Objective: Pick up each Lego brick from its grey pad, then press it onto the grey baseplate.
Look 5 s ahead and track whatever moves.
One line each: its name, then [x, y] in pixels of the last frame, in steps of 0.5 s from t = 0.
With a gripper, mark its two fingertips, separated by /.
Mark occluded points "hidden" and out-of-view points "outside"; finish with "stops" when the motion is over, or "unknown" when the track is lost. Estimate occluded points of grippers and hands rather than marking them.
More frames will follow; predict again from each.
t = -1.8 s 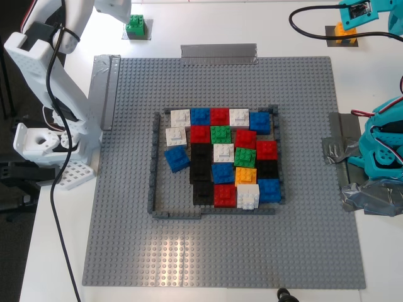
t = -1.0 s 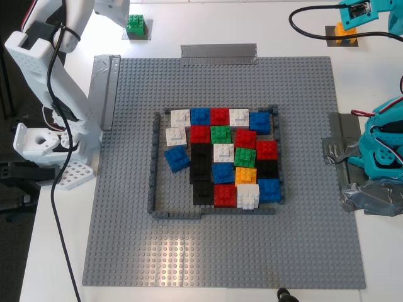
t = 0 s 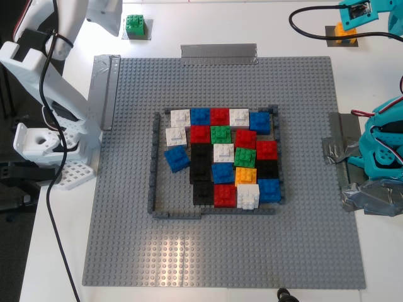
green Lego brick: [135, 26] [135, 26] [135, 26] [135, 26] [135, 26] [135, 26] [134, 24] [134, 23] [135, 28] [146, 57] [153, 93]
robot's left gripper: [387, 38]/[387, 38] [390, 38]/[390, 38] [373, 29]/[372, 13] [355, 20]/[353, 3] [351, 30]/[348, 14] [348, 30]/[347, 20] [347, 30]/[346, 20] [348, 29]/[347, 19] [348, 30]/[348, 20] [348, 31]/[347, 21] [347, 33]/[347, 28]
robot's right gripper: [118, 35]/[118, 35] [119, 27]/[119, 27] [127, 2]/[128, 1] [128, 19]/[132, 3] [129, 26]/[131, 11] [134, 27]/[136, 13] [135, 27]/[137, 13] [136, 25]/[136, 20] [132, 15]/[133, 10] [133, 22]/[135, 16] [147, 90]/[153, 85]

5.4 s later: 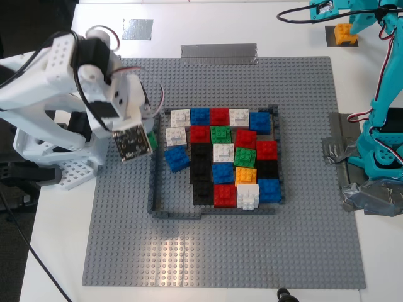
green Lego brick: [147, 141] [164, 181] [176, 200] [181, 196] stops
orange Lego brick: [345, 35] [331, 46] hidden hidden hidden hidden hidden hidden hidden hidden hidden
robot's left gripper: [348, 34]/[347, 29] [334, 43]/[331, 39] [306, 83]/[301, 81] [287, 108]/[281, 107] [282, 126]/[276, 126] [275, 125]/[269, 124] [274, 125]/[268, 124] [272, 132]/[266, 132] [272, 130]/[266, 130] [270, 127]/[264, 126] [266, 113]/[260, 112]
robot's right gripper: [136, 134]/[143, 131] [154, 175]/[161, 175] [169, 196]/[176, 197] [173, 195]/[180, 195] [175, 196]/[189, 196] [175, 197]/[194, 197] [171, 194]/[197, 195] [172, 183]/[201, 185] [169, 149]/[174, 149] [169, 116]/[169, 116] [173, 85]/[173, 85]

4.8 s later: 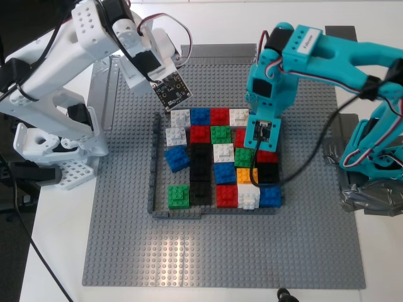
robot's right gripper: [173, 90]/[174, 90] [172, 79]/[173, 79] [173, 69]/[173, 69] [157, 40]/[157, 40] [123, 32]/[123, 32] [115, 38]/[115, 37] [116, 40]/[116, 40] [117, 39]/[117, 39] [119, 41]/[119, 41] stops

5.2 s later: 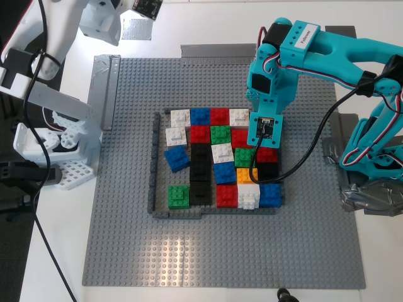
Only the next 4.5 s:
robot's left gripper: [269, 116]/[264, 115] [272, 121]/[267, 120] [274, 122]/[274, 122] [282, 87]/[282, 87] [360, 24]/[360, 23] [369, 30]/[369, 30] [363, 30]/[363, 30] [361, 45]/[361, 45] [361, 48]/[361, 48] [360, 50]/[360, 50]
robot's right gripper: [118, 43]/[118, 42] [118, 45]/[118, 44] [118, 45]/[118, 45] [118, 45]/[118, 45] [122, 31]/[122, 31] [124, 17]/[124, 17] [125, 16]/[125, 15] [122, 15]/[122, 15] stops

